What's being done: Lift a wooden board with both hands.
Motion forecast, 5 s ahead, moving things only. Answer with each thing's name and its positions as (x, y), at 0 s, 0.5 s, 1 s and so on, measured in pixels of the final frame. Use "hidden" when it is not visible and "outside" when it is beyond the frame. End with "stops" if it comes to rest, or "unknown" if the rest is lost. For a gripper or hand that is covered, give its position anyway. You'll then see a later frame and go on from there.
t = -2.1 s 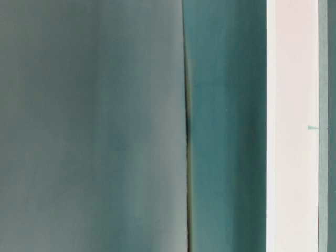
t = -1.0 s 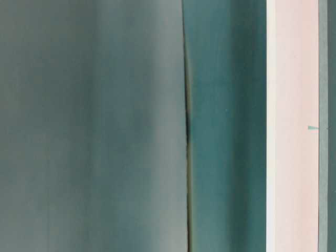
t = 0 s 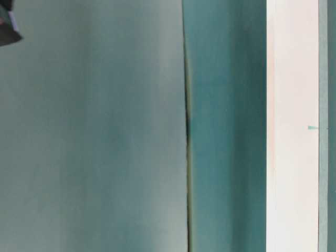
pale wooden board: (292, 127) (292, 127) (292, 127) (292, 127) (292, 127) (291, 126) (265, 125) (201, 126) (135, 126) (68, 126) hidden

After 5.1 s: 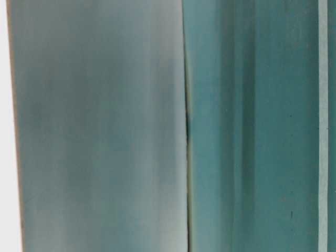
pale wooden board: hidden hidden hidden hidden hidden (36, 121) (129, 121) (199, 122) (236, 124) (266, 127) (286, 128)

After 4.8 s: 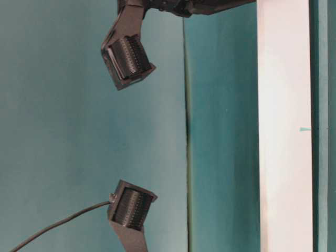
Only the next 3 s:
pale wooden board: (285, 129) (288, 128) (291, 128) stops

